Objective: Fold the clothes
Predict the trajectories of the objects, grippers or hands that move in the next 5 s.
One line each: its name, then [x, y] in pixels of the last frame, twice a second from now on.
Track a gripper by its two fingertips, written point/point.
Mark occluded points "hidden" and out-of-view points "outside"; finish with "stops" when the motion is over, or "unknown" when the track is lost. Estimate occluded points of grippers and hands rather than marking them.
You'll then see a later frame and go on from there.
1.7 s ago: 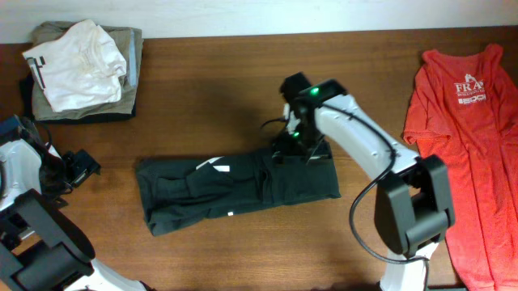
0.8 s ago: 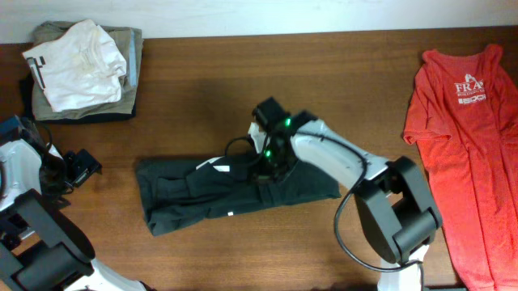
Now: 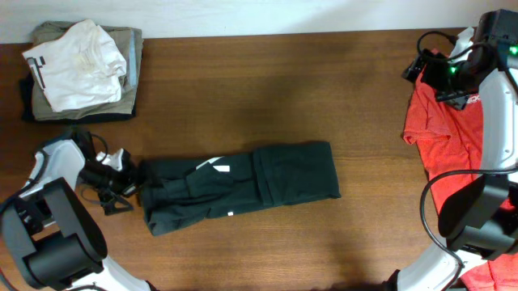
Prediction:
dark T-shirt with white lettering: [235, 184] [239, 182] [243, 181] [231, 173] [220, 166] [230, 168] [239, 170] [247, 171] stops
robot's left gripper: [136, 206]/[163, 185] [151, 206]/[174, 188] [176, 197]/[177, 197] [125, 146]/[125, 146] [201, 139]/[201, 139] [248, 153]/[249, 153] [255, 160]/[272, 163] [230, 167]/[259, 168] [243, 178]/[278, 189] [253, 190]/[262, 193] [260, 208]/[260, 208]

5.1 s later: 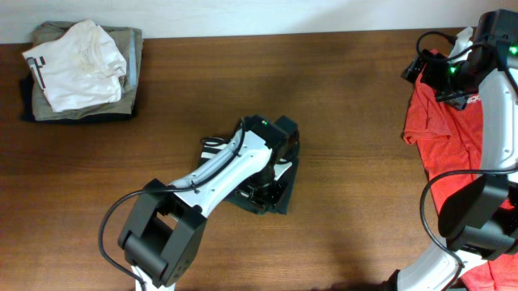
dark T-shirt with white lettering: [249, 173] [249, 176] [249, 180] [249, 182] [249, 182] [249, 182] [249, 182] [249, 182] [256, 183] [224, 136] [155, 77]
robot's left gripper: [264, 210]/[264, 210] [250, 218]/[277, 232] [262, 176]/[264, 176] [292, 210]/[292, 210] [275, 150]/[276, 150] [305, 176]/[305, 176] [165, 110]/[203, 111] [193, 165]/[210, 156] [233, 168]/[238, 167] [200, 112]/[200, 112] [131, 70]/[132, 70]

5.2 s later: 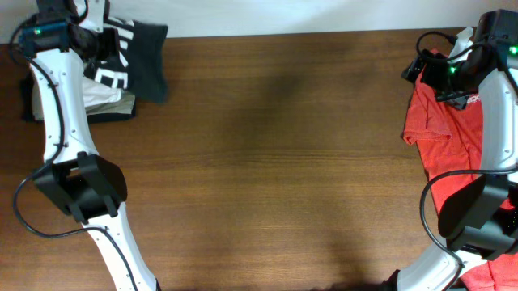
dark T-shirt with white lettering: [126, 58] [108, 44] [98, 51] [89, 58] [86, 61] stops
robot's left gripper: [115, 45]/[115, 45] [83, 33]/[84, 33] [43, 55]/[48, 54] [46, 57]/[46, 57] [60, 16]/[63, 15] [93, 44]/[112, 35] [42, 75]/[90, 51] stops
robot's right gripper: [403, 75]/[436, 94] [403, 75]/[436, 94] [403, 75]/[436, 94] [403, 75]/[436, 94] [403, 75]/[436, 94] [403, 75]/[436, 94] [398, 77]/[424, 99] [430, 155]/[486, 163] [378, 174]/[426, 170] [361, 171]/[405, 163] [355, 179]/[396, 172]

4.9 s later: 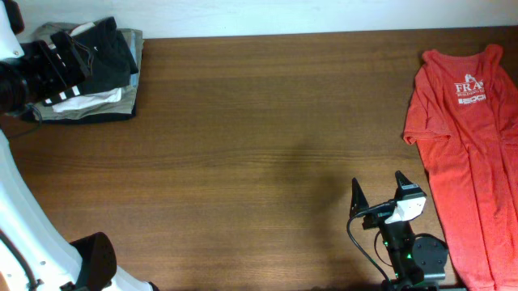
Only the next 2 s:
robot's left gripper: [43, 76]/[90, 53] [46, 82]/[93, 59] [122, 163]/[169, 159] [126, 180]/[169, 176] [139, 184]/[182, 185]

